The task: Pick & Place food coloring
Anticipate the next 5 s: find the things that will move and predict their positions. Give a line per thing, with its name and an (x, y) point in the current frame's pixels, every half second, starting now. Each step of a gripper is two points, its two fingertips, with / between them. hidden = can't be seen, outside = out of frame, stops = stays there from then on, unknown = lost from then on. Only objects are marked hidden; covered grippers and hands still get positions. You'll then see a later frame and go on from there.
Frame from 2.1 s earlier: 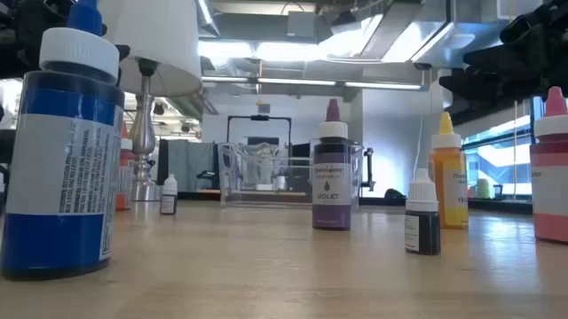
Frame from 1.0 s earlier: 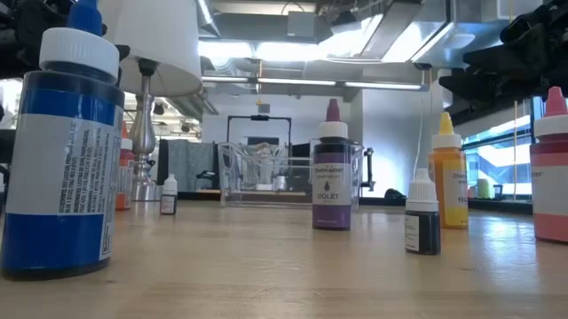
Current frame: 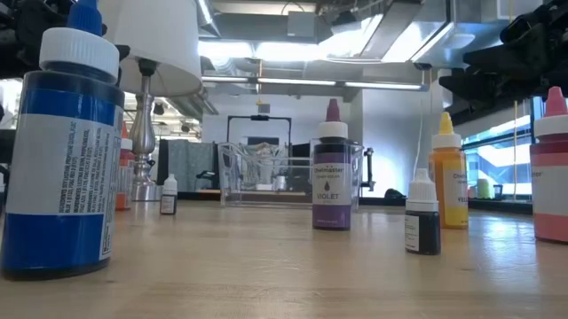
robot's left gripper: (128, 50)/(106, 32) (128, 50)/(106, 32) (128, 50)/(106, 31) (128, 50)/(106, 31) (128, 50)/(106, 31) (128, 50)/(106, 31) (128, 50)/(106, 31) (135, 31)/(115, 15) outside outside (142, 23)/(129, 9)

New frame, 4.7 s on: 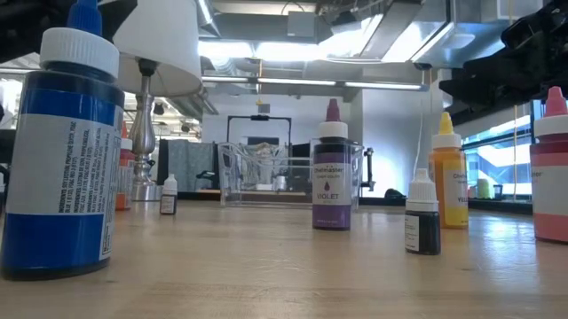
robot's left gripper: (137, 0)/outside (144, 26)/(131, 12) (144, 26)/(130, 11) (146, 27)/(125, 7) (164, 40)/(154, 19) (181, 79)/(181, 68) (198, 120)/(193, 114) (183, 173)/(177, 171) (173, 187)/(167, 188) stops

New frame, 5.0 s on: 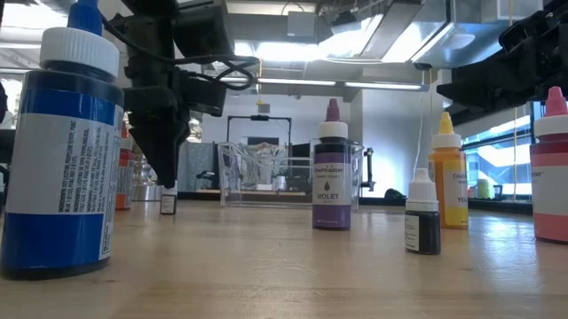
small dropper bottle with white cap: (169, 195) (205, 183) (242, 171) (269, 167) (263, 184) (263, 187) (261, 193) stops
robot's left gripper: (172, 187)/(170, 187) (206, 160)/(205, 160) (274, 105)/(276, 104) (267, 165)/(270, 165) (262, 177)/(265, 176) (261, 177)/(266, 176) (262, 154)/(267, 153) (235, 104)/(236, 100) (256, 86)/(255, 81) (256, 93)/(257, 81) (181, 107)/(189, 104)

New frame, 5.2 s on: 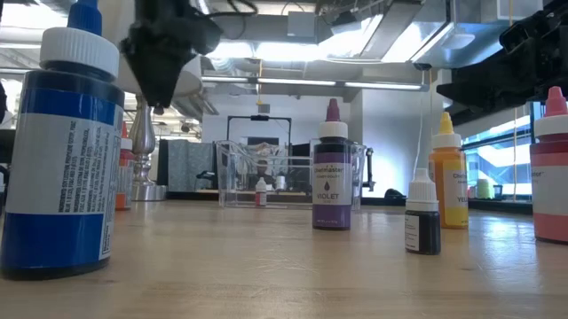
orange food coloring bottle: (121, 170) (121, 170) (119, 170) (121, 169) (124, 168) (126, 167) (201, 125) (245, 110) (244, 138) (244, 165) (243, 176)
robot's left gripper: (153, 108)/(163, 110) (124, 127)/(136, 133) (108, 142)/(121, 150) (118, 147)/(131, 153) (120, 147)/(130, 152) (131, 145)/(134, 147) (221, 77)/(227, 72) (242, 112)/(248, 110) (241, 153)/(246, 153) (238, 154)/(245, 156) (238, 145)/(244, 147)

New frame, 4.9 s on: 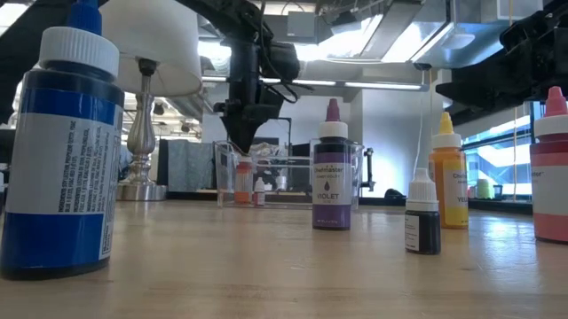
yellow food coloring bottle: (447, 176) (447, 176) (447, 176) (447, 176) (447, 176) (447, 176) (444, 176) (378, 85) (346, 98) hidden hidden
robot's left gripper: (238, 150)/(244, 152) (262, 95)/(268, 96) (272, 60)/(274, 52) (255, 76)/(257, 69) (255, 77)/(256, 70) (254, 77)/(256, 71) (254, 79)/(256, 72) stops
robot's right gripper: (453, 76)/(436, 90) (453, 72)/(436, 88) (465, 57)/(441, 76) (452, 56)/(427, 71) (465, 103)/(430, 119) (462, 145)/(427, 153) (452, 149)/(430, 153) (379, 52)/(372, 56) (349, 87)/(348, 88) (333, 137)/(333, 137) (334, 159)/(334, 159)

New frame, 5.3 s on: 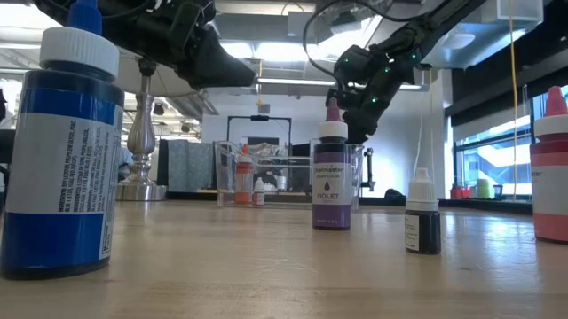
robot's left gripper: (253, 82)/(254, 77) (252, 83)/(254, 77) (252, 83)/(253, 77) (199, 110)/(203, 103) (87, 143)/(98, 144) (11, 168)/(23, 175) outside/(4, 182) outside outside outside (92, 151)/(94, 152)
robot's right gripper: (334, 161)/(335, 160) (336, 120)/(337, 120) (389, 55)/(377, 65) (418, 60)/(409, 68) (421, 90)/(411, 95) stops

